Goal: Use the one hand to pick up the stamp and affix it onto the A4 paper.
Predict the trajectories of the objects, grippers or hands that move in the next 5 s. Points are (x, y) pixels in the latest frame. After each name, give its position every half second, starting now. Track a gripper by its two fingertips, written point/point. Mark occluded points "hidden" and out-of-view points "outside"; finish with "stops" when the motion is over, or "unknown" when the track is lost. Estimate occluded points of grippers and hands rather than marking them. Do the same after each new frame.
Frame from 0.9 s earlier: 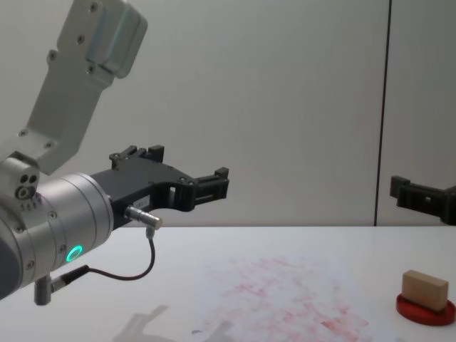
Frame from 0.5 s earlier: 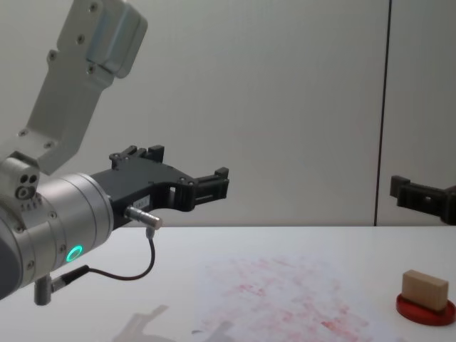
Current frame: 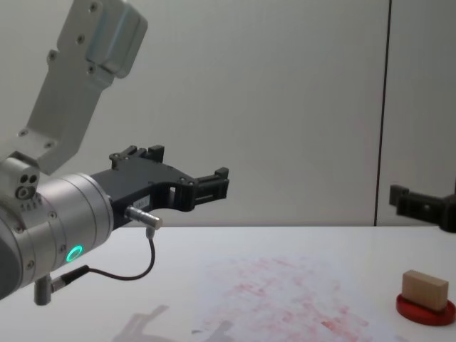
wooden block stamp: (425, 291) (425, 291) (425, 291) (425, 291) (425, 291) (426, 283) (400, 277) (367, 289) (352, 318) (352, 319) (360, 295)
right gripper: (393, 194)/(455, 187) (392, 247)/(452, 235) (390, 274)/(446, 261) (392, 289)/(441, 274) (408, 291)/(434, 281) (417, 280)/(435, 272) (394, 273)/(410, 266) (361, 284)/(377, 277) (345, 314)/(361, 305) (346, 316)/(361, 308) (355, 291)/(371, 284)

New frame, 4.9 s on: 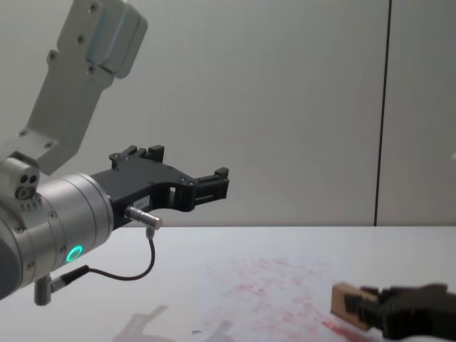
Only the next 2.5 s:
wooden block stamp: (354, 306) (384, 249) (405, 267) (425, 286) (434, 293) (436, 290)
right gripper: (348, 302)/(365, 295) (379, 244)/(395, 239) (399, 264)/(415, 257) (419, 283)/(434, 276) (426, 291)/(442, 284) (417, 297)/(453, 284)

